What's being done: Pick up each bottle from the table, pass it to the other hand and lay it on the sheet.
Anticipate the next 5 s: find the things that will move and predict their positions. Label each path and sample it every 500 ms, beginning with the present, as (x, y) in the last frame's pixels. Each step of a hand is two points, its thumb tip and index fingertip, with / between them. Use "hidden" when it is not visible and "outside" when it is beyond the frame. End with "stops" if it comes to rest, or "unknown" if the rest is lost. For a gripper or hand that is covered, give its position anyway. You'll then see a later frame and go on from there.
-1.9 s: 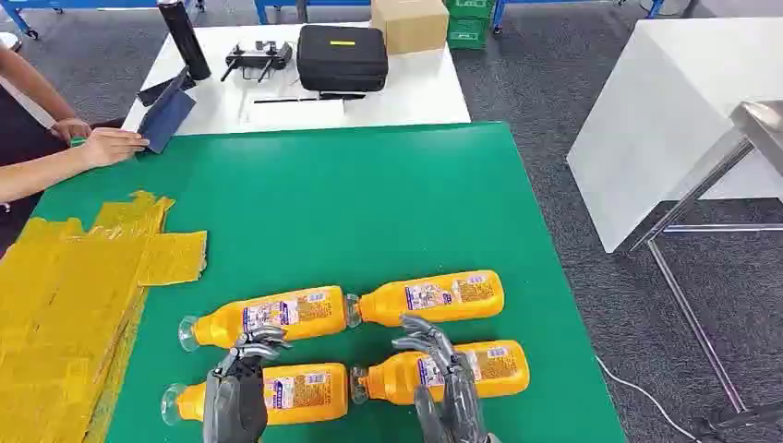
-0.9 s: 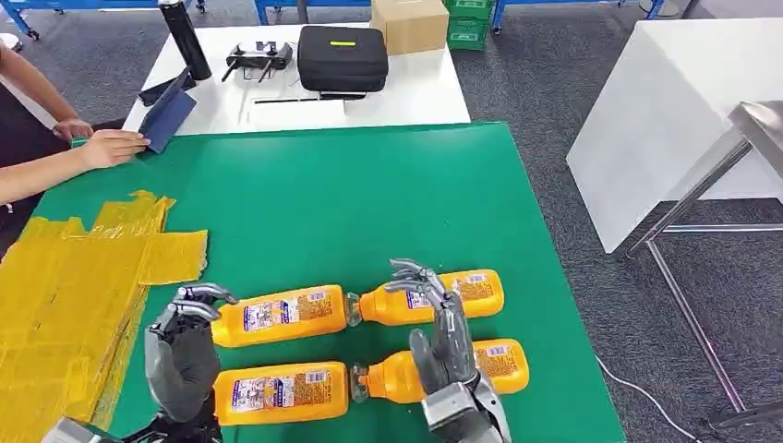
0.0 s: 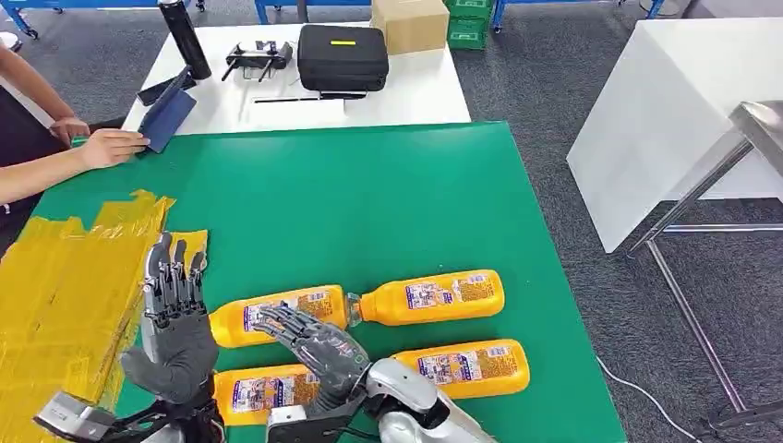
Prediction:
orange detergent bottle: (261, 395) (261, 395) (259, 394) (259, 396) (255, 389) (236, 374) (228, 340) (275, 326) (261, 339) (246, 352) (226, 357)
left robot hand: (125, 356)/(165, 233) (131, 354)/(170, 233) (142, 346)/(186, 229) (110, 329)/(125, 227) (55, 344)/(60, 285) (0, 396)/(5, 392) outside (196, 382)/(207, 300) (211, 385)/(221, 298) (225, 388)/(235, 296) (224, 383)/(231, 300)
right robot hand: (284, 410)/(253, 324) (272, 422)/(256, 352) (275, 419)/(266, 362) (281, 417)/(262, 365) (287, 417)/(261, 360) (276, 422)/(257, 349) (268, 405)/(261, 316) (296, 399)/(301, 301) (289, 409)/(287, 316) (282, 419)/(272, 331) (284, 417)/(275, 328)

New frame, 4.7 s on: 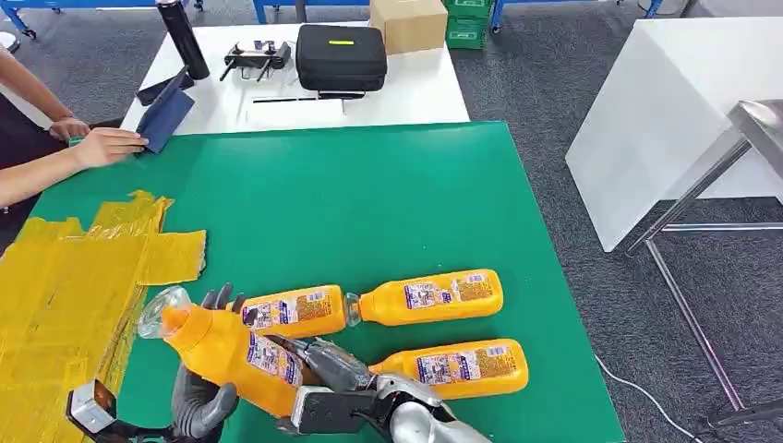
orange detergent bottle: (240, 357) (217, 356) (194, 355) (171, 345) (147, 304) (133, 273) (152, 273) (144, 259) (157, 260) (162, 265) (164, 270)
left robot hand: (231, 389)/(241, 295) (219, 379)/(225, 304) (208, 368)/(209, 313) (195, 352)/(192, 310) (182, 314)/(174, 258) (174, 285)/(166, 221) (180, 287)/(189, 235) (171, 272)/(179, 224) (200, 276)/(203, 227) (199, 269)/(211, 220) (190, 259)/(214, 210)
right robot hand: (279, 423)/(267, 337) (287, 413)/(281, 322) (296, 403)/(295, 308) (307, 386)/(310, 290) (332, 338)/(333, 259) (338, 297)/(337, 233) (281, 291)/(282, 235) (291, 322)/(281, 266) (308, 331)/(299, 280) (310, 336)/(300, 285) (308, 340)/(298, 289)
human hand on the left: (135, 133)/(148, 141) (135, 133)/(148, 141) (135, 133)/(147, 142) (135, 133)/(147, 142) (136, 133)/(149, 141) (137, 132)/(150, 140) (138, 131)/(151, 140) (138, 131)/(151, 140) (137, 131)/(150, 141) (126, 154)/(138, 165) (113, 183)/(124, 196)

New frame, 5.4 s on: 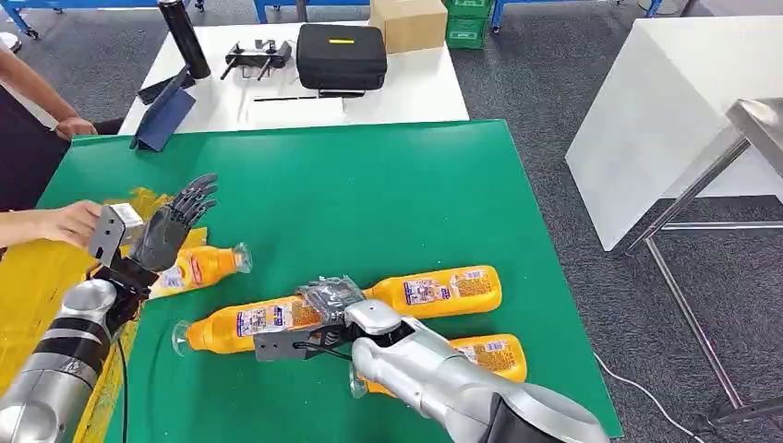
orange detergent bottle: (165, 274) (165, 218) (162, 169) (163, 120) (182, 106) (185, 101) stops
orange detergent bottle: (259, 324) (248, 317) (222, 301) (205, 290) (184, 300) (136, 357) (107, 392) (106, 388) (102, 381) (89, 381) (76, 382)
left robot hand: (184, 251)/(217, 202) (120, 275)/(118, 210) (55, 368)/(35, 275) (91, 401)/(104, 301) (151, 409)/(168, 318) (149, 414)/(172, 319) (148, 417)/(176, 330) (156, 406)/(174, 339) (158, 392)/(155, 334) (128, 399)/(124, 344) (98, 406)/(93, 354)
right robot hand: (306, 343)/(296, 291) (299, 340)/(289, 287) (289, 334)/(276, 275) (285, 332)/(272, 265) (269, 342)/(257, 273) (242, 385)/(209, 316) (226, 410)/(180, 342) (231, 412)/(192, 338) (268, 414)/(240, 331) (341, 414)/(321, 332) (414, 415)/(401, 333)
human hand on the left: (103, 207)/(113, 220) (131, 192)/(143, 210) (149, 169)/(168, 184) (160, 143)/(187, 153) (192, 133)/(211, 147) (191, 129)/(210, 144) (174, 134)/(191, 145) (147, 143)/(160, 149) stops

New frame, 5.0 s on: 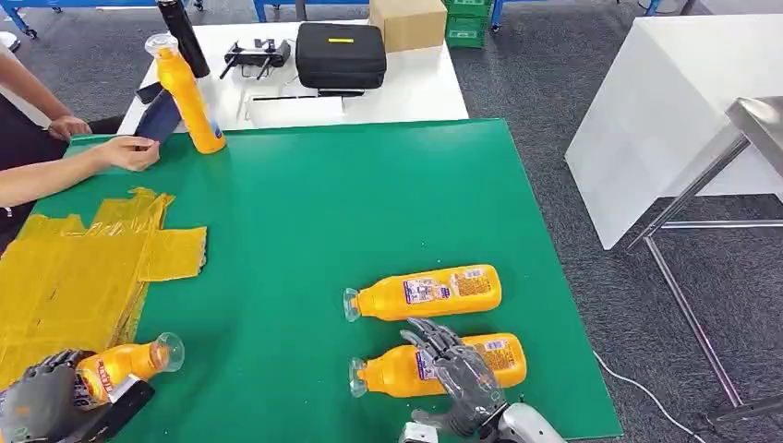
orange detergent bottle: (76, 382) (78, 378) (98, 372) (102, 369) (107, 366) (110, 331) (114, 287) (121, 246) (139, 166) (150, 122) (152, 119)
orange detergent bottle: (442, 366) (442, 366) (445, 363) (451, 366) (456, 368) (418, 356) (369, 340) (324, 322) (268, 314) (234, 330) (219, 357)
left robot hand: (98, 406)/(93, 354) (98, 404)/(81, 326) (98, 410)/(84, 328) (98, 385)/(48, 319) (99, 361)/(12, 310) (98, 383)/(51, 320) (96, 417)/(109, 333) (136, 417)/(167, 328) (196, 402)/(207, 325) (226, 400)/(224, 326) (238, 401)/(236, 324)
right robot hand: (414, 415)/(401, 333) (431, 399)/(423, 319) (443, 395)/(436, 318) (471, 399)/(461, 328) (499, 402)/(486, 337) (463, 395)/(457, 327) (412, 387)/(415, 312) (367, 373)/(375, 295) (323, 367)/(325, 289) (298, 377)/(288, 303) (288, 393)/(265, 325)
human hand on the left: (148, 141)/(159, 144) (149, 140)/(160, 143) (148, 140)/(159, 143) (106, 191)/(117, 198) (64, 243)/(76, 253) (68, 248)/(77, 265) (83, 241)/(88, 265) (100, 221)/(108, 252) (125, 167)/(145, 186) (141, 143)/(163, 154) (148, 149)/(164, 163)

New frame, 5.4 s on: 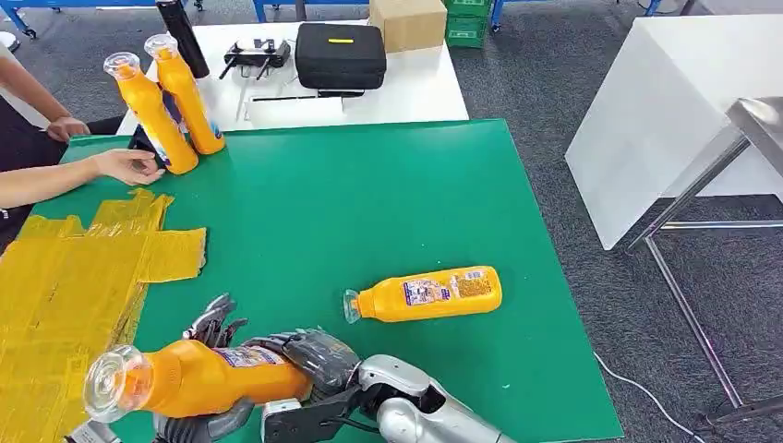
orange detergent bottle: (208, 378) (202, 381) (126, 378) (82, 375) (86, 373) (108, 350) (142, 337) (156, 355) (121, 320) (82, 257) (64, 215)
orange detergent bottle: (427, 294) (427, 294) (427, 294) (427, 294) (427, 294) (428, 297) (421, 296) (389, 299) (321, 298) (203, 316) (161, 351)
left robot hand: (247, 403)/(245, 322) (242, 405)/(245, 346) (156, 401)/(147, 346) (109, 397)/(93, 344) (120, 392)/(105, 340) (144, 355)/(131, 285) (196, 333)/(155, 268) (146, 383)/(132, 303) (157, 412)/(166, 322) (211, 390)/(203, 309) (232, 385)/(219, 312)
right robot hand: (279, 406)/(246, 343) (281, 410)/(250, 343) (372, 359)/(354, 286) (433, 324)/(424, 249) (450, 313)/(445, 241) (462, 318)/(455, 267) (459, 317)/(449, 268) (423, 339)/(421, 279) (358, 352)/(361, 279) (260, 378)/(263, 300) (239, 395)/(221, 326)
human hand on the left: (153, 154)/(164, 170) (154, 151)/(166, 170) (155, 150)/(168, 167) (155, 149)/(169, 164) (155, 147)/(170, 162) (149, 148)/(158, 154) (100, 214)/(111, 225) (116, 287)/(127, 274) (100, 233)/(115, 218) (75, 197)/(81, 205) (71, 192)/(81, 204)

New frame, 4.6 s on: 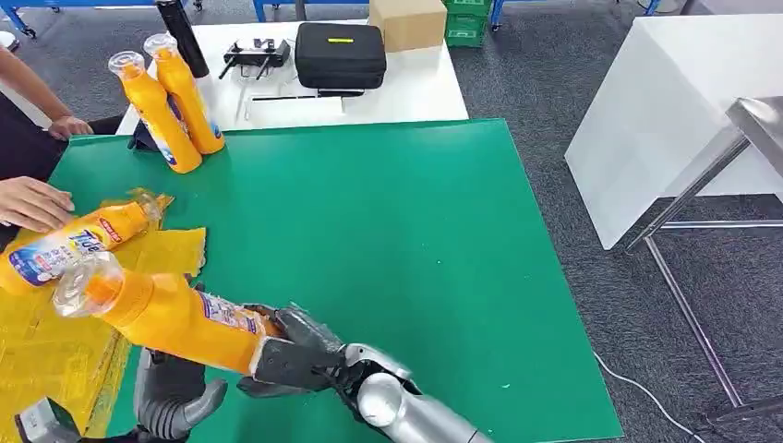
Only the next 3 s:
orange detergent bottle: (76, 245) (61, 208) (59, 196) (52, 167) (73, 140) (109, 131) (120, 129)
orange detergent bottle: (177, 321) (157, 359) (177, 353) (127, 346) (98, 341) stops
left robot hand: (221, 384)/(208, 306) (235, 385)/(221, 313) (239, 375)/(226, 321) (155, 379)/(131, 321) (113, 378)/(85, 317) (106, 367)/(74, 297) (119, 367)/(98, 293)
right robot hand: (240, 384)/(242, 306) (239, 398)/(215, 330) (246, 388)/(228, 323) (286, 383)/(277, 298) (308, 385)/(302, 288) (313, 385)/(306, 290) (318, 385)/(311, 290)
human hand on the left: (71, 195)/(75, 208) (71, 191)/(82, 203) (61, 175)/(83, 193) (38, 162)/(86, 180) (51, 144)/(94, 158) (92, 137)/(121, 151) (103, 170)/(123, 176)

